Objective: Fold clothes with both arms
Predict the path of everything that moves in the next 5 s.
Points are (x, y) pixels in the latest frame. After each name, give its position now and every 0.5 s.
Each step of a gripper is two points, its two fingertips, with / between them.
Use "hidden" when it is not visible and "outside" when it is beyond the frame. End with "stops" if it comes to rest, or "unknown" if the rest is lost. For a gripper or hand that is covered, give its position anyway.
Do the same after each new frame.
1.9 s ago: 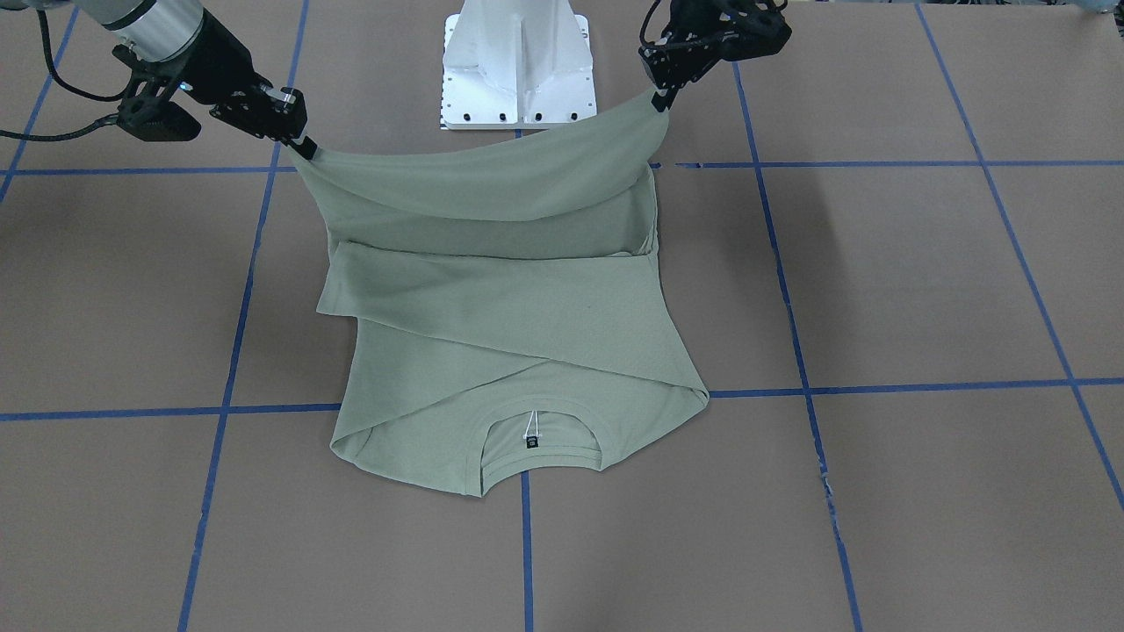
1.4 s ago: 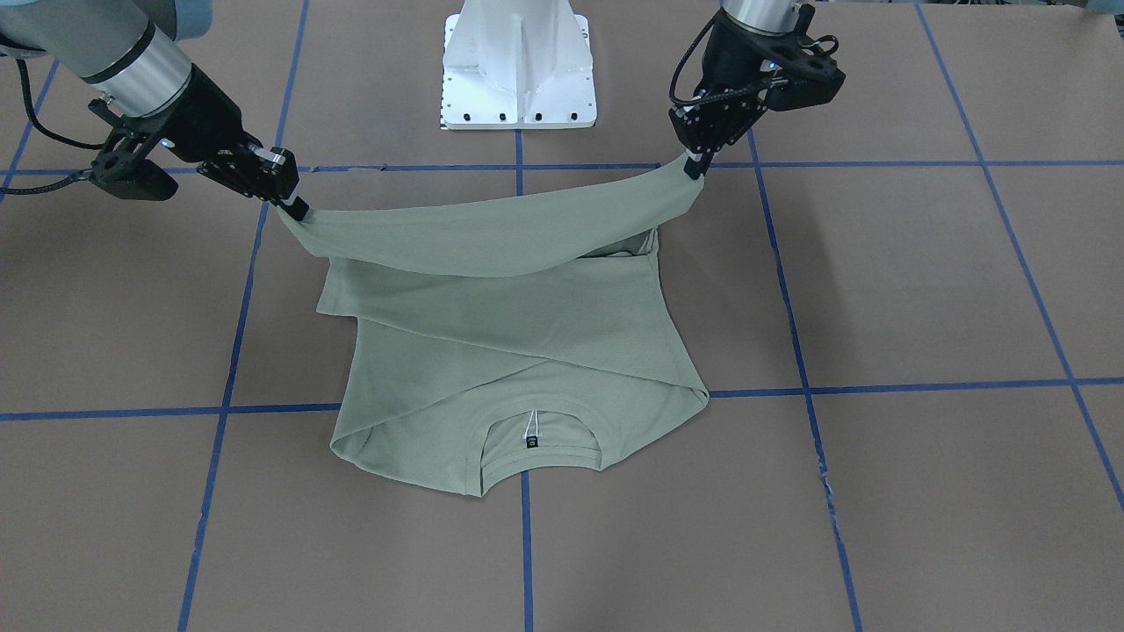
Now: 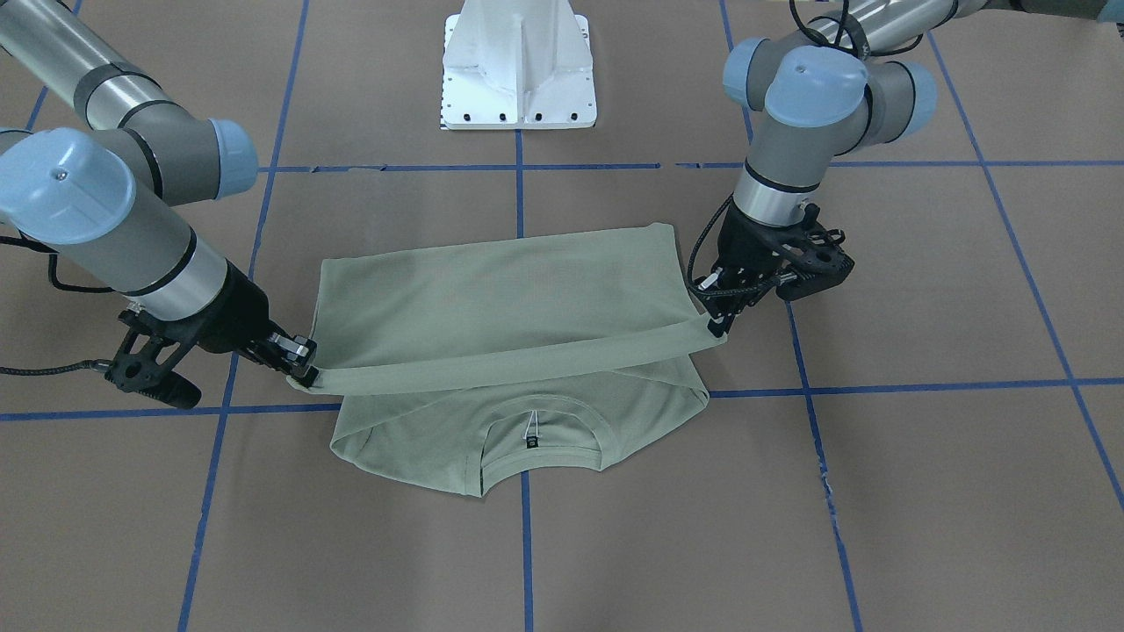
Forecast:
sage green T-shirt: (511, 351) (511, 352) (511, 353) (511, 353) (511, 353) (511, 353) (511, 353) (511, 353) (511, 353) (504, 348) (472, 324)
robot's left gripper: (716, 334)/(714, 335) (720, 363)/(719, 364) (712, 385)/(710, 385) (712, 385)/(709, 387) (747, 371)/(697, 390) (747, 360)/(689, 379) (743, 355)/(685, 374) (742, 355)/(685, 373) (742, 350)/(683, 369) (742, 342)/(682, 360) (740, 341)/(681, 359)
robot's right gripper: (313, 381)/(311, 381) (328, 405)/(325, 405) (330, 412)/(328, 412) (342, 417)/(325, 412) (358, 416)/(303, 404) (352, 349)/(295, 342) (364, 308)/(308, 303) (373, 296)/(318, 292) (372, 288)/(322, 283) (358, 283)/(347, 282) (336, 255)/(334, 255)

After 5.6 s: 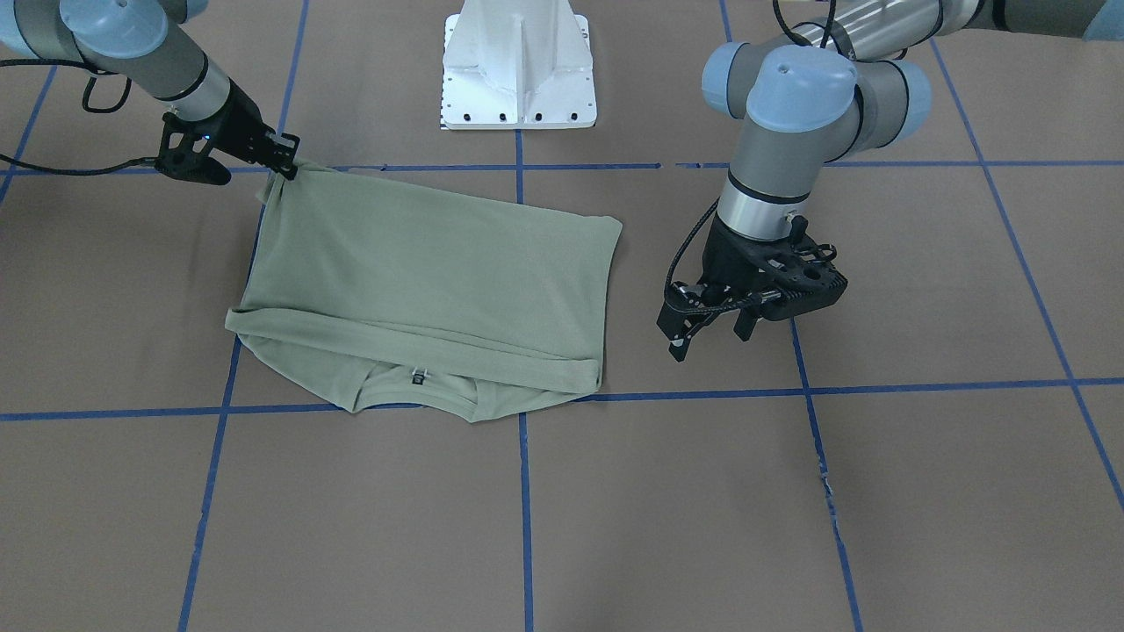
sage green T-shirt: (430, 293) (410, 268) (389, 242) (385, 237) (385, 237) (385, 237) (385, 237) (386, 238) (387, 238) (410, 250) (447, 274)
robot's left gripper: (737, 339)/(678, 356) (739, 338)/(679, 356) (734, 334)/(674, 351) (665, 272)/(606, 279) (600, 200)/(552, 212) (589, 201)/(546, 219) (584, 205)/(547, 222) (572, 206)/(545, 218) (560, 210)/(557, 211) (582, 246)/(579, 247) (618, 307)/(615, 308)
robot's right gripper: (295, 175)/(292, 175) (295, 107)/(292, 107) (307, 94)/(286, 92) (329, 139)/(278, 137) (336, 182)/(284, 182) (338, 195)/(287, 194) stops

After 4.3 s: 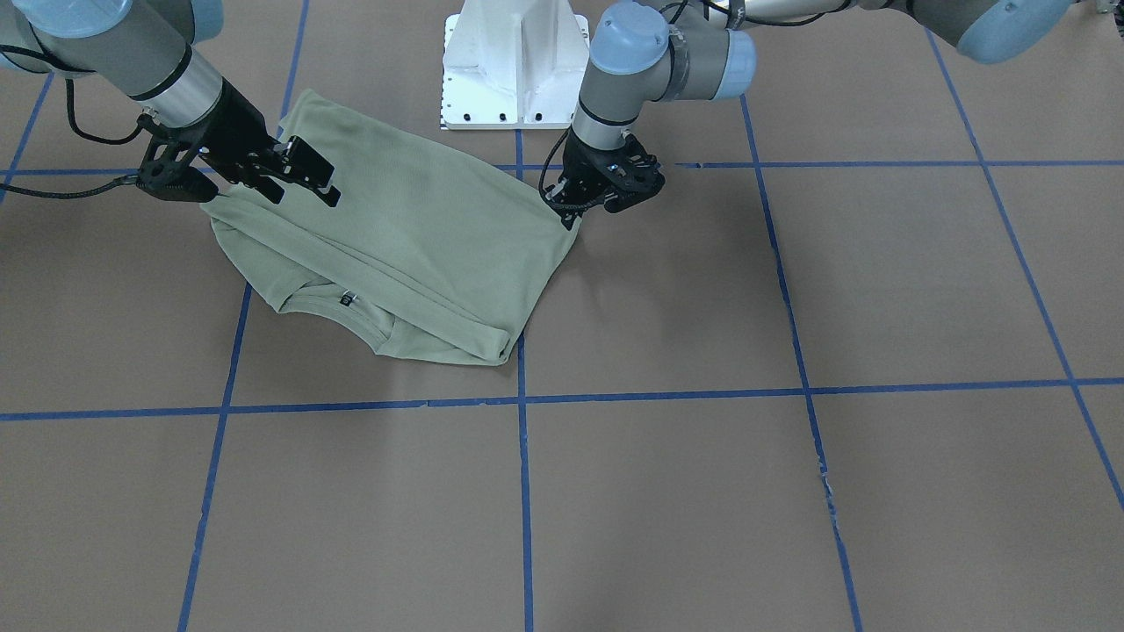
sage green T-shirt: (388, 239) (433, 261) (459, 289) (481, 323) (501, 362) (520, 399) (524, 408) (527, 416) stops
robot's left gripper: (567, 222)/(564, 223) (603, 276)/(600, 277) (621, 341)/(618, 342) (639, 402)/(636, 404) (659, 482)/(656, 484) (628, 546)/(624, 547) (607, 568)/(591, 573) (652, 571)/(588, 587) (719, 481)/(653, 489) (774, 397)/(710, 399) (786, 363)/(724, 363)
robot's right gripper: (336, 202)/(285, 199) (335, 202)/(284, 200) (335, 202)/(284, 200) (335, 202)/(284, 200) (333, 204)/(282, 201) (329, 209)/(278, 207) (325, 209)/(274, 206) (329, 210)/(278, 208) (366, 218)/(312, 216) (451, 235)/(390, 235) (501, 256)/(442, 258)

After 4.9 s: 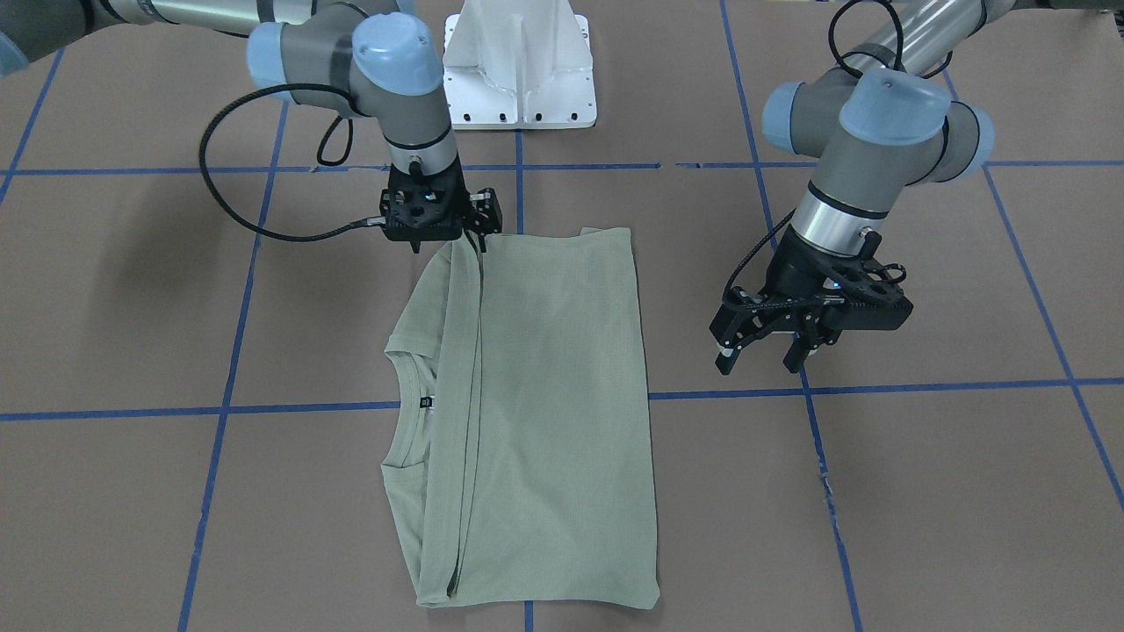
robot's right gripper: (500, 256)/(440, 258) (497, 255)/(438, 257) (488, 257)/(430, 258) (478, 262)/(420, 263) (436, 264)/(375, 262) (374, 265)/(308, 266) (442, 287)/(377, 298) (485, 290)/(431, 304) (495, 306)/(448, 320) (493, 310)/(462, 320) (484, 311)/(461, 318)

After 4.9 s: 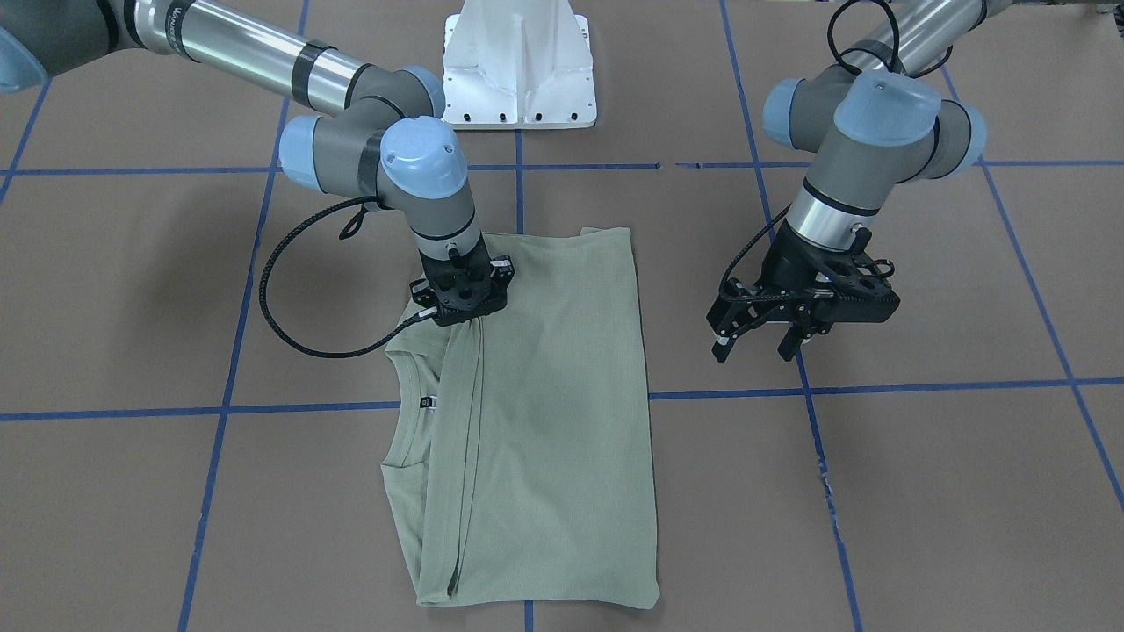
robot's left gripper: (779, 358)/(718, 358) (779, 358)/(718, 358) (780, 359)/(719, 359) (779, 359)/(719, 359) (779, 359)/(718, 359) (778, 359)/(718, 359) (776, 359)/(716, 359) (777, 359)/(717, 359) (775, 358)/(714, 357) (765, 346)/(703, 342) (759, 331)/(695, 322)
robot's right gripper: (485, 311)/(462, 318) (482, 313)/(458, 321) (490, 308)/(465, 316) (489, 305)/(470, 311) (474, 311)/(474, 311) (465, 309)/(464, 309) (409, 290)/(408, 290) (411, 286)/(374, 296) (435, 310)/(372, 326) (458, 372)/(391, 388) (433, 421)/(365, 438)

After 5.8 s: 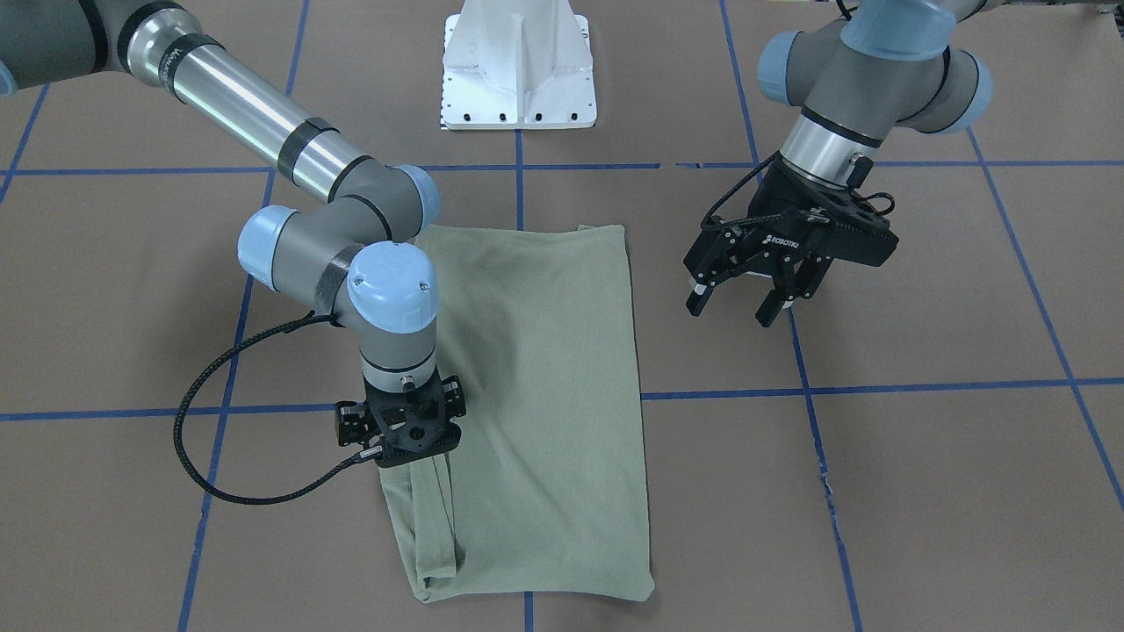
robot's right gripper: (437, 431)/(371, 448) (438, 430)/(372, 447) (414, 442)/(346, 461) (354, 463)/(282, 486) (389, 475)/(315, 500) (453, 508)/(379, 529) (466, 519)/(417, 531) (443, 525)/(432, 528) (450, 520)/(431, 525) (465, 509)/(427, 519) (447, 516)/(425, 522)

